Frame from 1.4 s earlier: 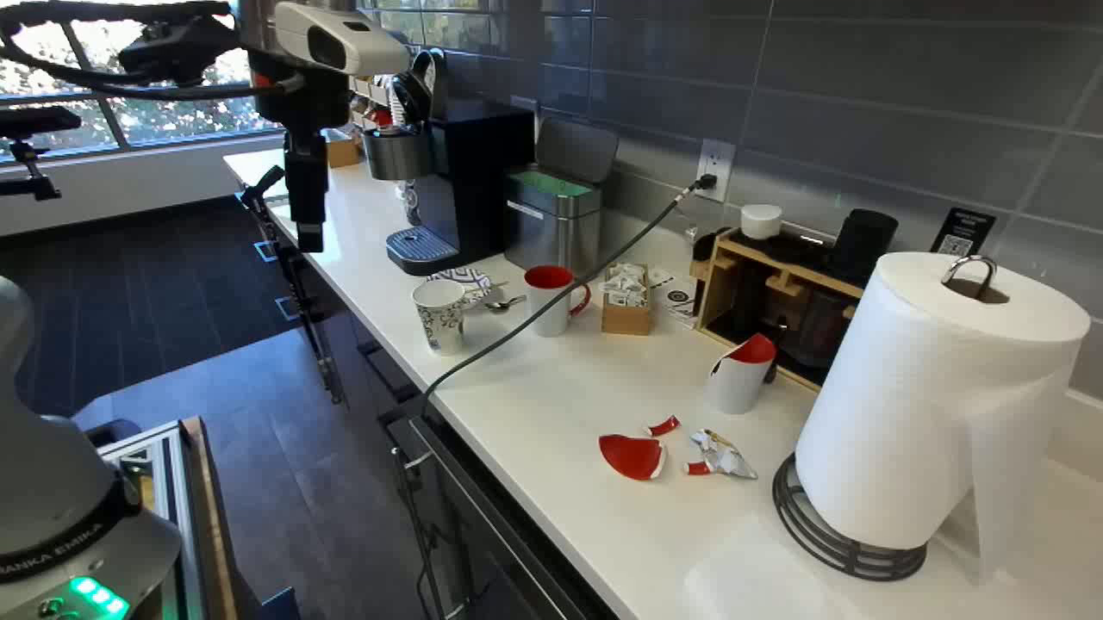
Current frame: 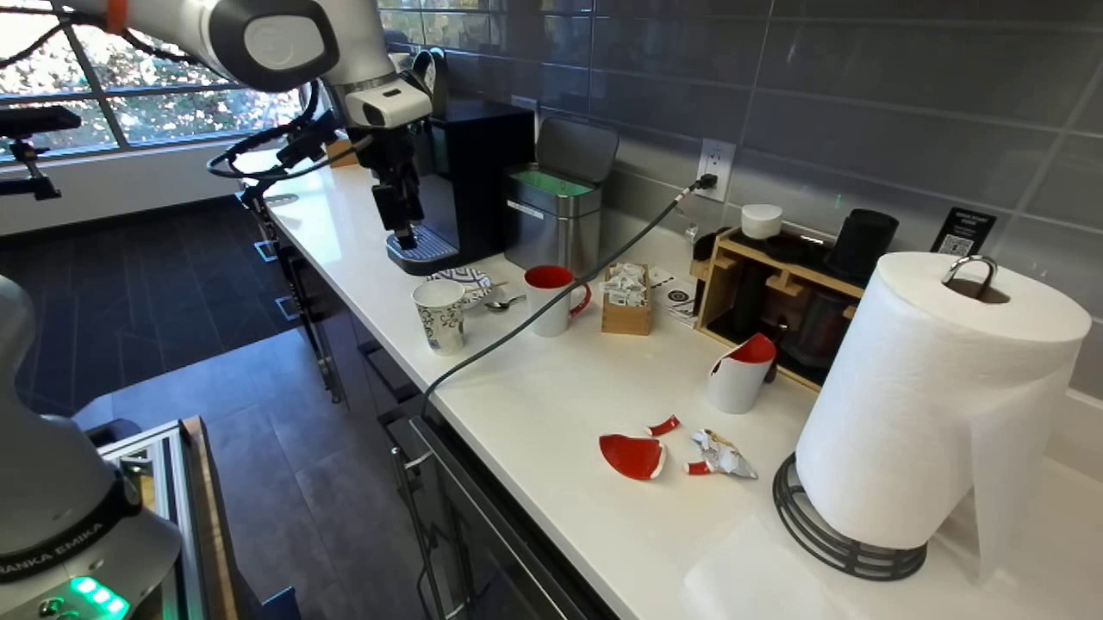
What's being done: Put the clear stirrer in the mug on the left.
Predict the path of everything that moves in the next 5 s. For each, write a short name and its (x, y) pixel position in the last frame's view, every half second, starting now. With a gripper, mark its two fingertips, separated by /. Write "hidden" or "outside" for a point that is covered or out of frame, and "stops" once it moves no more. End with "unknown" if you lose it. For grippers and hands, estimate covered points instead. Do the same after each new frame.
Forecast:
gripper: (412, 248)/(418, 222) (419, 274)/(427, 252) (439, 259)/(448, 233) (457, 275)/(470, 248) (473, 281)/(487, 257) (453, 281)/(472, 265) (443, 273)/(461, 259) (469, 265)/(476, 245) (484, 286)/(492, 267) (502, 294)/(509, 281) (508, 291)/(508, 290)

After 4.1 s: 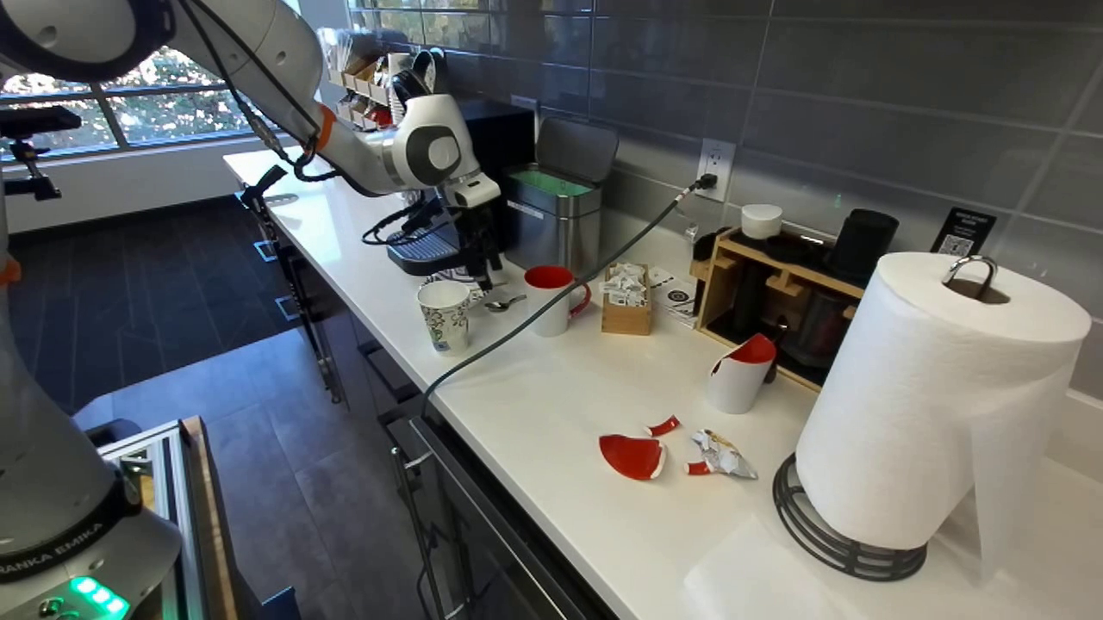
clear plastic stirrer: (477, 293) (477, 293) (477, 293) (478, 244) (496, 215) (534, 222) (553, 242) (552, 260) (555, 282) stops
gripper: (489, 288)/(498, 269) (505, 295)/(510, 286) (506, 287)/(507, 286) (500, 239)/(501, 238) (522, 180)/(522, 179) (561, 175)/(561, 174) (574, 210)/(574, 210) (566, 211)/(567, 210) (546, 221)/(562, 208) (503, 182)/(524, 154) (456, 180)/(473, 139)

